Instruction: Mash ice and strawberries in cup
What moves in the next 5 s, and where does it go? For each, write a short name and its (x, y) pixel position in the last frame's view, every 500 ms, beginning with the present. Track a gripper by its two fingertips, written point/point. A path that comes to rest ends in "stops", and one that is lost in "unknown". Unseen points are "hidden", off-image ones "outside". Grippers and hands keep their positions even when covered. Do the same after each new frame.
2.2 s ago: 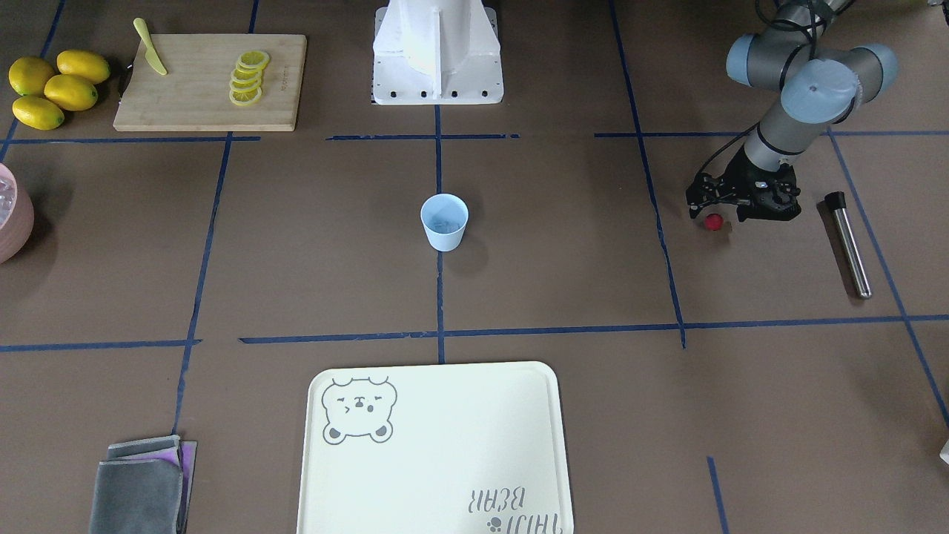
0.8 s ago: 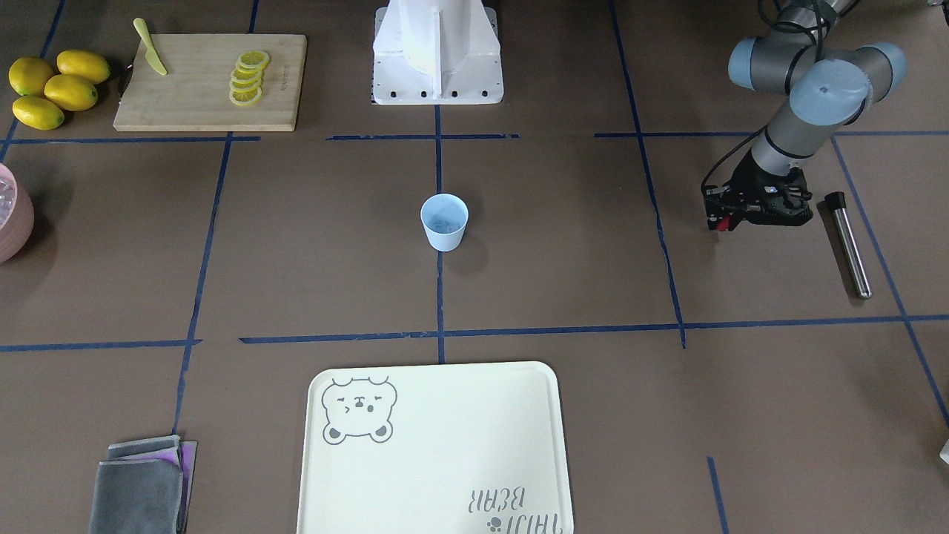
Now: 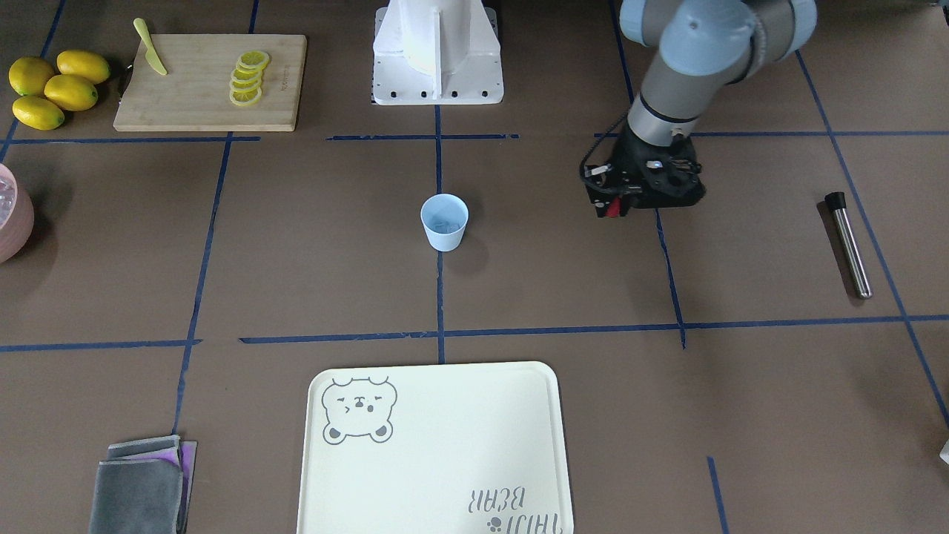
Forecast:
red strawberry: (612, 209) (545, 209) (477, 209) (441, 212) (440, 218) stops
robot's left gripper: (619, 214)/(601, 216) (501, 211)/(482, 213) (452, 212)/(434, 216) (459, 211)/(430, 216) (517, 201)/(462, 204) (739, 225)/(677, 218) outside/(897, 223) outside/(918, 218) (919, 251)/(869, 249) (885, 267)/(836, 264) (879, 272)/(833, 269)

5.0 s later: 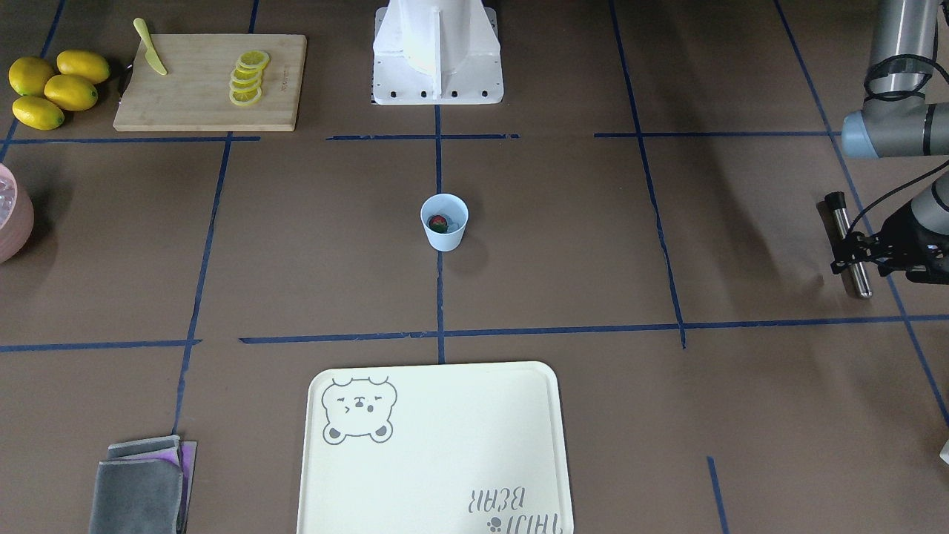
steel muddler with black tip: (848, 245) (848, 246) (847, 247) (844, 262) (808, 271) (720, 241) (632, 211) (564, 191) (499, 172) (438, 156) (443, 186)
robot's left gripper: (879, 272)/(834, 269) (876, 271)/(835, 269) (859, 272)/(844, 271) (860, 289)/(843, 284) (841, 310)/(821, 299) (746, 269)/(730, 253) (618, 218)/(608, 200) (517, 179)/(508, 163) (436, 136)/(427, 120) (432, 152)/(422, 136) (438, 185)/(428, 169)

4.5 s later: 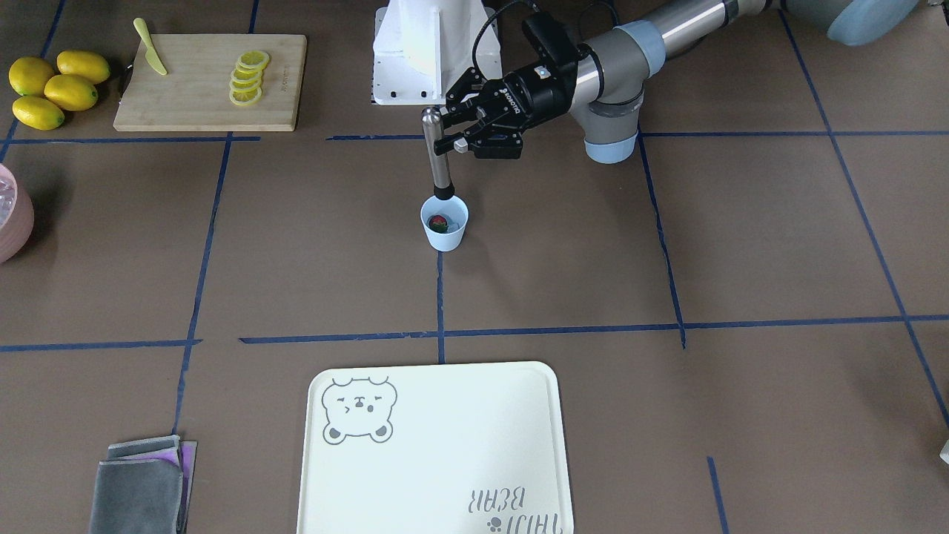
steel muddler with black tip: (437, 154) (443, 185) (441, 193) (438, 193) (436, 192) (436, 190) (458, 189) (480, 189) (546, 189) (653, 193) (731, 203)
robot's left gripper: (431, 151)/(422, 135) (438, 184)/(428, 168) (431, 187)/(421, 172) (427, 185)/(417, 170) (431, 193)/(421, 178) (430, 191)/(420, 176) (418, 175)/(406, 159) (449, 201)/(435, 188) (528, 203)/(511, 195) (676, 218)/(657, 210) (815, 236)/(792, 229)

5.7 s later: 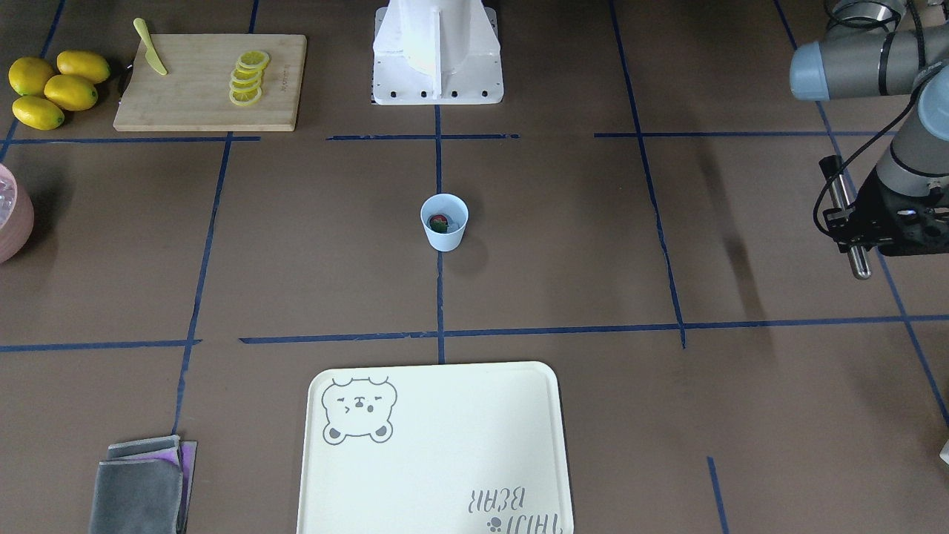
steel muddler with black tip: (845, 217) (849, 236) (842, 239) stops
robot's left gripper: (862, 247)/(843, 248) (865, 266)/(848, 266) (853, 263)/(838, 263) (860, 260)/(829, 259) (943, 245)/(889, 239) outside outside outside stops

